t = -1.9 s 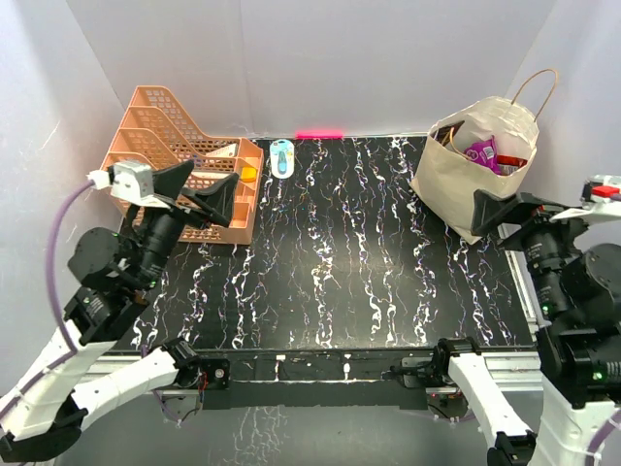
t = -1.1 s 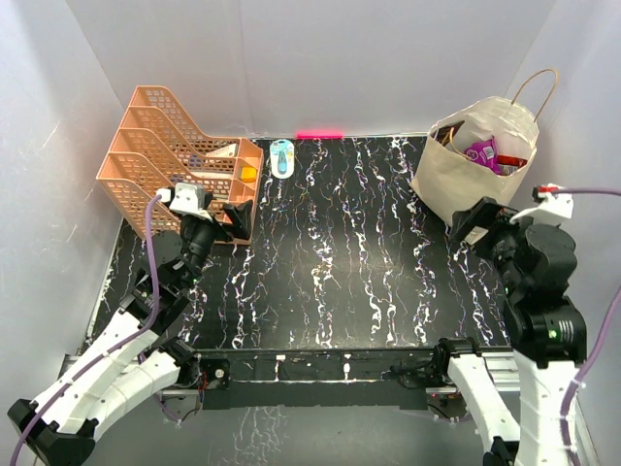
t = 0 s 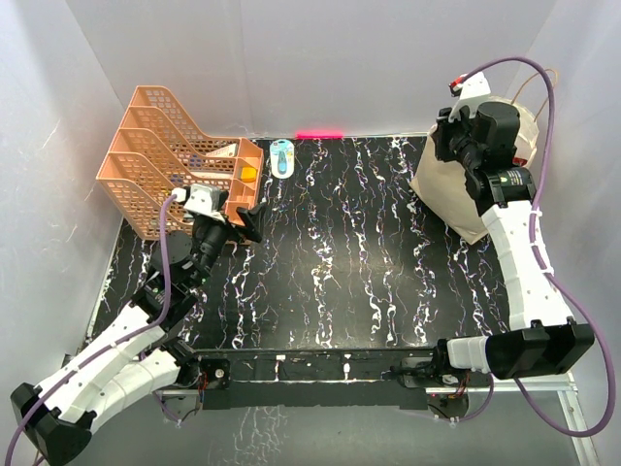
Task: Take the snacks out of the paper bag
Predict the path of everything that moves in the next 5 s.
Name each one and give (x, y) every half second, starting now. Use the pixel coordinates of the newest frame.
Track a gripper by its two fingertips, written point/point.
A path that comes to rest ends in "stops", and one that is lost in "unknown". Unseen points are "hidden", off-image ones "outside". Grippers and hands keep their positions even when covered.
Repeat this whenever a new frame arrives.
paper bag: (475, 167) (466, 171) (432, 185) (405, 196) (405, 196) (405, 196) (405, 196) (405, 196) (405, 196) (403, 197) (362, 215)
brown potato chip bag: hidden hidden hidden hidden (375, 170) (375, 170) (375, 170) (375, 170) (375, 170) (373, 171) (330, 193)
teal candy packet: hidden hidden hidden hidden (371, 188) (371, 188) (371, 188) (371, 188) (371, 188) (370, 192) (331, 213)
purple snack packet: hidden hidden hidden hidden (410, 189) (410, 189) (410, 189) (410, 189) (410, 189) (409, 191) (370, 211)
robot's left gripper: (228, 192)/(265, 202) (235, 194)/(271, 205) (237, 195)/(273, 206) (238, 196)/(273, 206) (248, 201)/(282, 212) (327, 210)/(334, 210) (352, 202)/(360, 201) (358, 190)/(369, 185) (367, 186)/(372, 183) (367, 185)/(367, 184) (306, 203)/(306, 203)
robot's right gripper: (433, 134)/(438, 133) (402, 162)/(404, 161) (334, 191)/(336, 190) (325, 188)/(332, 186) (374, 176)/(404, 171) (407, 186)/(441, 183) (421, 195)/(457, 191) (416, 198)/(450, 195) (417, 196)/(452, 195) (417, 196)/(452, 196) (392, 201)/(428, 201)

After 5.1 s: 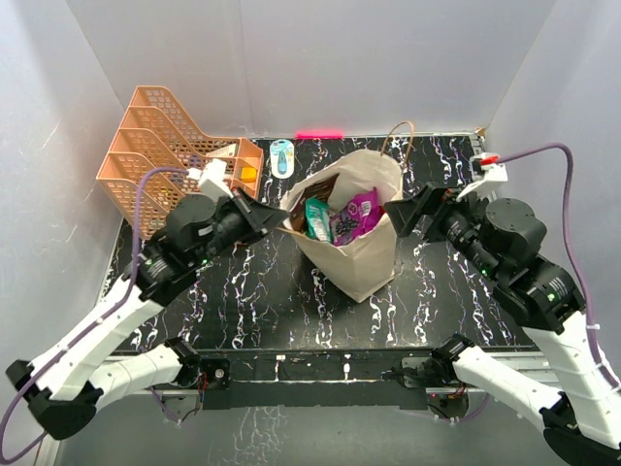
paper bag: (347, 221) (292, 241) (248, 257) (235, 262) (237, 268) (246, 276) (254, 282) (254, 282) (256, 279) (251, 277) (247, 278)
brown potato chip bag: (314, 201) (260, 218) (216, 231) (203, 235) (220, 231) (252, 232) (276, 238) (282, 240) (269, 238) (252, 236) (237, 238)
teal candy packet: (317, 220) (266, 236) (218, 245) (204, 249) hidden hidden hidden hidden (256, 244) (242, 247) (235, 249)
purple snack packet: (356, 217) (305, 236) (261, 248) (248, 250) (255, 256) (270, 269) (280, 283) (285, 283) (276, 282) (264, 281) (259, 281)
robot's left gripper: (283, 211)/(284, 211) (214, 222)/(215, 222) (170, 222)/(170, 222) (158, 226)/(158, 226) (179, 198)/(179, 198) (237, 193)/(238, 193) (281, 208)/(282, 209) (275, 221)/(275, 221) (239, 221)/(240, 222) (208, 214)/(209, 214) (198, 219)/(198, 220)
robot's right gripper: (383, 203)/(419, 202) (360, 214)/(392, 211) (316, 210)/(339, 209) (289, 174)/(304, 177) (309, 203)/(311, 203) (319, 251)/(321, 251) (285, 297)/(287, 297) (288, 297)/(291, 296) (310, 268)/(344, 258) (278, 260)/(290, 233) (257, 254)/(260, 233)

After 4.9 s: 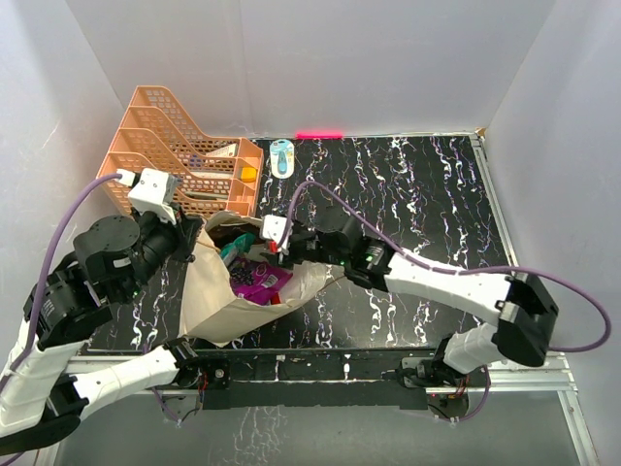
paper bag: (247, 278) (245, 279) (244, 278) (240, 277) (266, 279) (284, 280) (275, 289) (268, 288) (273, 288) (272, 286) (271, 284)
brown potato chip bag: (238, 238) (231, 237) (229, 236) (225, 236) (260, 235) (284, 239) (265, 258) (255, 259) (266, 251) (270, 238) (299, 207)
teal candy packet: (236, 249) (231, 248) (229, 247) (224, 246) (259, 249) (293, 246) hidden hidden (266, 269) stops
purple snack packet: (259, 282) (256, 280) (254, 278) (252, 273) (277, 281) (302, 286) (288, 305) (282, 301) (283, 300) (280, 298) (278, 297)
robot's left gripper: (199, 218)/(199, 218) (196, 222)/(196, 222) (195, 223)/(196, 223) (196, 223)/(197, 223) (230, 205)/(231, 205) (273, 181)/(274, 181) (247, 210)/(247, 211) (267, 217)/(268, 218) (234, 208)/(234, 208) (218, 208)/(219, 208) (218, 208)/(218, 208)
robot's right gripper: (259, 254)/(262, 233) (257, 247)/(264, 222) (249, 245)/(255, 221) (233, 239)/(234, 235) (281, 227)/(283, 225) (307, 236)/(309, 234) (268, 285)/(269, 282) (250, 277)/(251, 274) (277, 253)/(278, 251) (288, 239)/(290, 237) (309, 171)/(311, 169)

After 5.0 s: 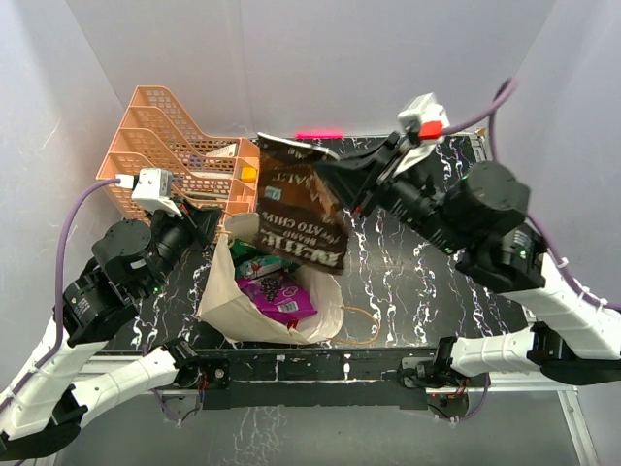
paper bag: (271, 283) (271, 283) (271, 284) (275, 288) (277, 290) (278, 290) (278, 290) (279, 292) (281, 295) (281, 298) (276, 303)
brown potato chip bag: (301, 205) (355, 151) (389, 161) (374, 179) (403, 182) (416, 184) stops
teal candy packet: (266, 267) (271, 267) (274, 267) (280, 267) (283, 268) (284, 268) (284, 268) (287, 267) (289, 269) (295, 269) (293, 273)
purple snack packet: (278, 297) (278, 297) (280, 298) (285, 300) (287, 301) (289, 302) (288, 302) (290, 303) (292, 306) (293, 308) (288, 309)
robot's left gripper: (218, 208)/(218, 208) (218, 210)/(219, 210) (224, 212)/(225, 212) (229, 218)/(229, 218) (237, 218)/(237, 219) (243, 221)/(243, 221) (238, 225)/(238, 225) (244, 226)/(245, 226) (256, 226)/(257, 226) (301, 209)/(301, 209) (266, 234)/(266, 234)
robot's right gripper: (313, 161)/(316, 159) (365, 105)/(369, 104) (400, 133)/(403, 132) (391, 139)/(394, 139) (446, 190)/(447, 191) (453, 213)/(470, 222) (356, 198)/(375, 190) (302, 290)/(299, 264) (292, 296)/(289, 272) (282, 323)/(282, 306) (233, 346)/(232, 326)

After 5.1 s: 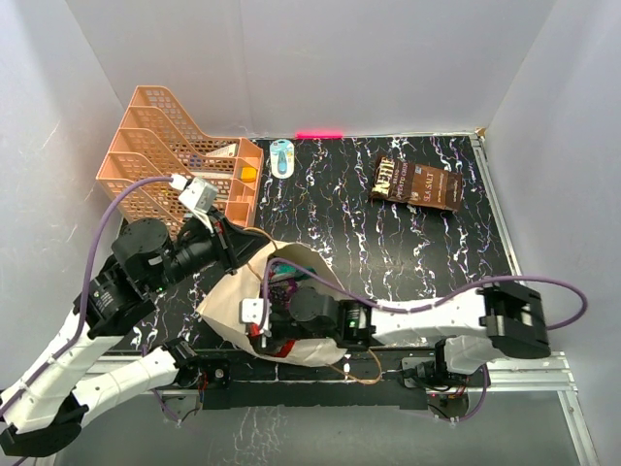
teal candy packet: (292, 274) (288, 276) (283, 273) (279, 270) (279, 269) (278, 268) (282, 270) (341, 215) (394, 183) (421, 184) hidden
robot's left gripper: (269, 237)/(269, 237) (260, 234)/(261, 234) (243, 230)/(244, 230) (249, 226)/(250, 226) (251, 224)/(251, 224) (245, 223)/(246, 223) (238, 224)/(239, 224) (233, 226)/(233, 226) (231, 226)/(231, 226) stops
robot's right gripper: (240, 339)/(241, 316) (273, 308)/(275, 285) (276, 302)/(277, 284) (284, 283)/(285, 260) (278, 277)/(278, 261) (279, 271)/(280, 266) (296, 277)/(298, 270) (339, 234)/(342, 227) (402, 172)/(409, 171) (428, 175)/(433, 174) (457, 167)/(462, 166)

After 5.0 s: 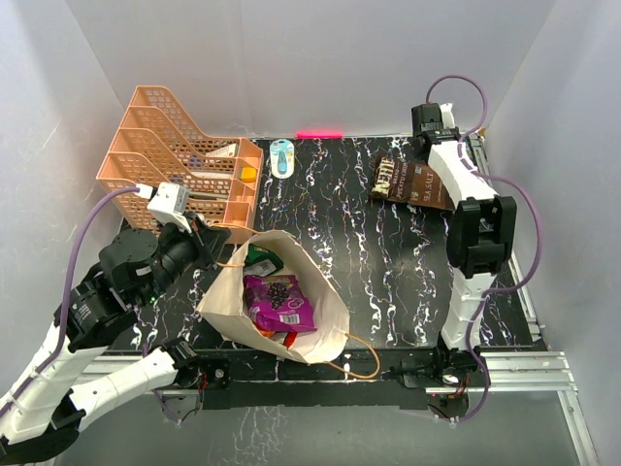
teal candy packet: hidden (437, 175) (437, 187) stops
robot's left gripper: (227, 229)/(228, 229) (225, 230)/(226, 230) (221, 232)/(222, 232) (221, 233)/(221, 233) (224, 234)/(225, 234) (249, 247)/(250, 247) (254, 248)/(255, 248) (246, 238)/(246, 238) stops
robot's right gripper: (458, 167)/(462, 166) (440, 176)/(444, 175) (431, 185)/(435, 184) (422, 192)/(441, 186) (390, 184)/(421, 184) (308, 276)/(313, 244) (288, 311)/(287, 285) (285, 311)/(285, 279) (264, 307)/(267, 278) (256, 264)/(270, 238) (243, 251)/(248, 241)

